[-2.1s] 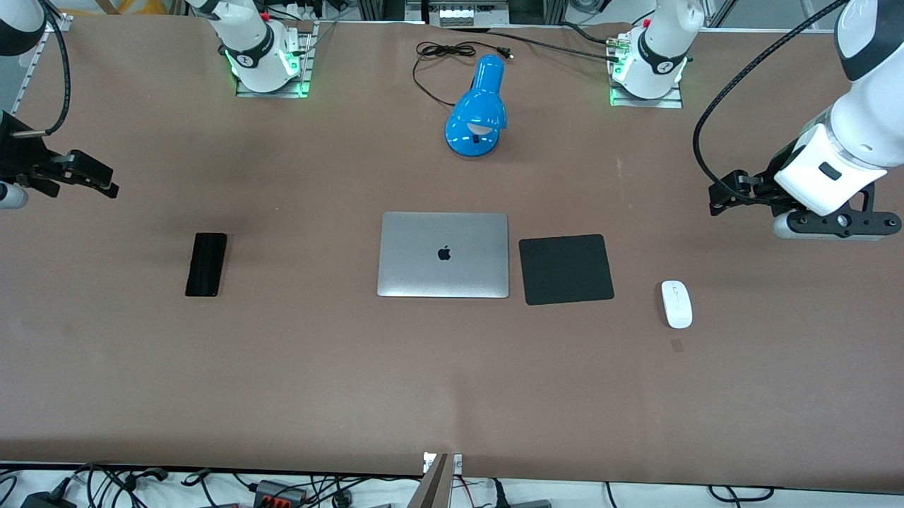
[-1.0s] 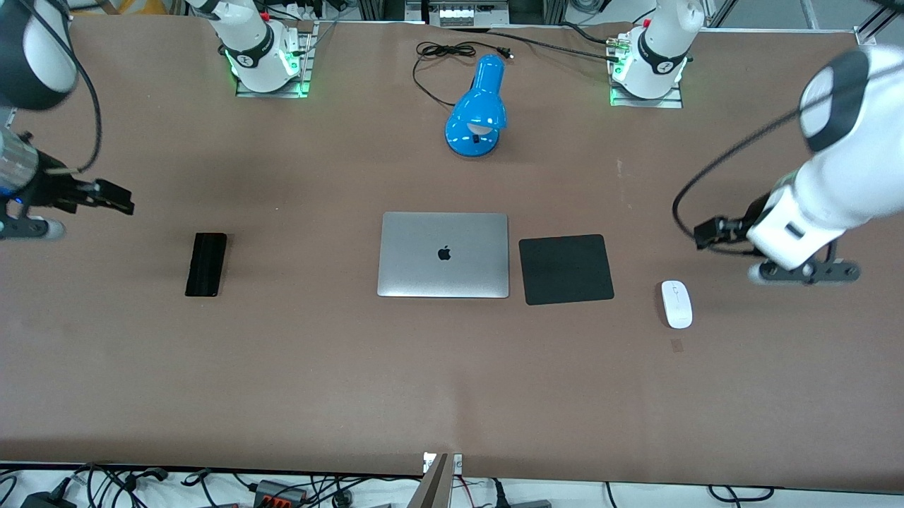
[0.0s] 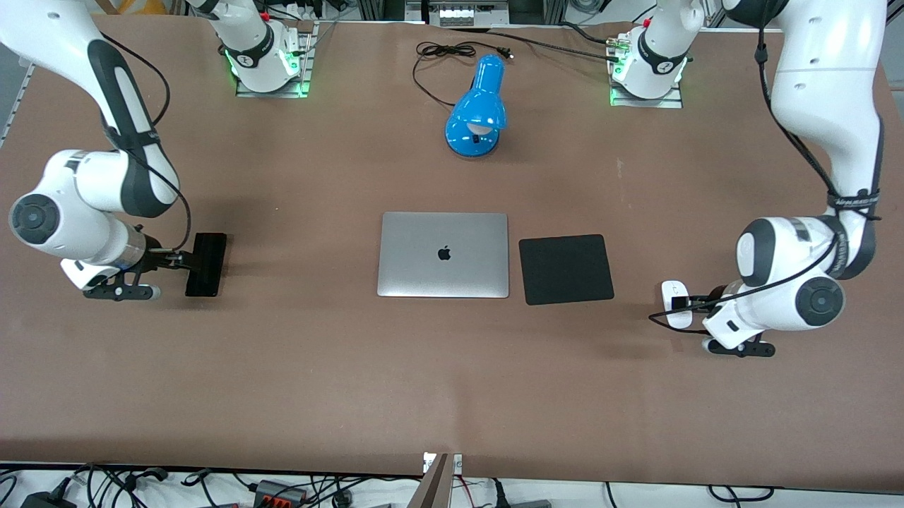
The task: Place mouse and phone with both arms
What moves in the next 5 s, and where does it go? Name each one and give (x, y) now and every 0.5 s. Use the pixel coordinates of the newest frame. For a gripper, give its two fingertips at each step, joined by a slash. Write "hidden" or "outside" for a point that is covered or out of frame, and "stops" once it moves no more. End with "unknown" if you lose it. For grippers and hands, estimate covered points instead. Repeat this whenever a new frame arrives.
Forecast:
black phone: (206, 264) (206, 264) (206, 264) (206, 264) (206, 264) (206, 264) (208, 264) (213, 264) (273, 272) (338, 257) (347, 256)
white computer mouse: (677, 303) (677, 303) (677, 303) (676, 303) (674, 303) (662, 301) (638, 293) (614, 282) (597, 276) (585, 275) (581, 275)
robot's left gripper: (674, 305)/(713, 307) (662, 303)/(699, 307) (658, 299)/(695, 303) (658, 298)/(691, 301) (660, 299)/(685, 301) (650, 299)/(674, 302) (620, 283)/(645, 286) (598, 278)/(623, 280) (582, 272)/(607, 274) (570, 271)/(595, 273) (565, 269)/(592, 271)
robot's right gripper: (157, 266)/(196, 267) (178, 268)/(213, 271) (189, 269)/(224, 270) (189, 269)/(224, 269) (189, 269)/(224, 269) (187, 268)/(222, 268) (190, 262)/(224, 264) (198, 262)/(226, 263) (259, 271)/(289, 268) (321, 254)/(350, 255) (335, 252)/(363, 253)

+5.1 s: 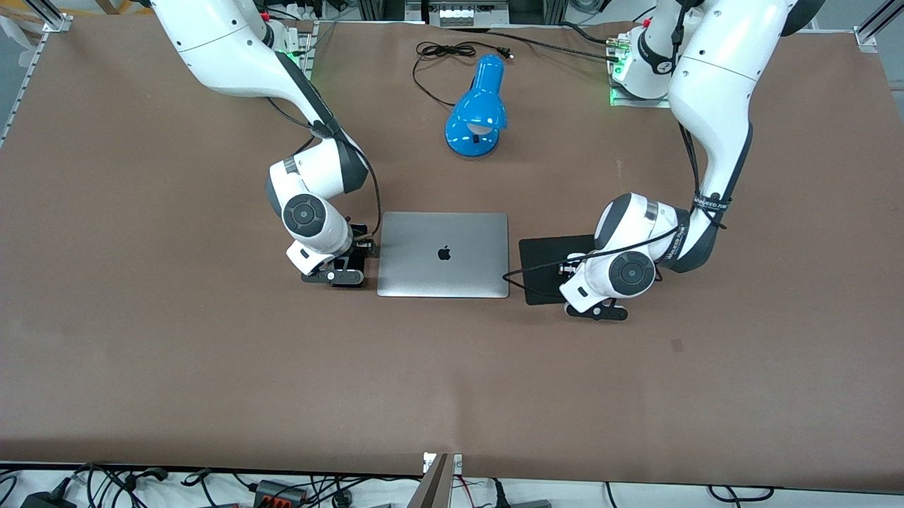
robot's left gripper: (564, 269)/(594, 271) (581, 279)/(618, 280) (664, 264)/(711, 261) (711, 230)/(765, 228) (724, 235)/(780, 233) (722, 225)/(778, 224) (728, 216)/(784, 214) stops
robot's right gripper: (335, 252)/(363, 253) (328, 256)/(363, 257) (272, 256)/(317, 260) (181, 259)/(234, 265) (70, 261)/(124, 266) (33, 242)/(91, 246) (52, 229)/(108, 231) (55, 207)/(111, 208) (54, 196)/(110, 197) stops

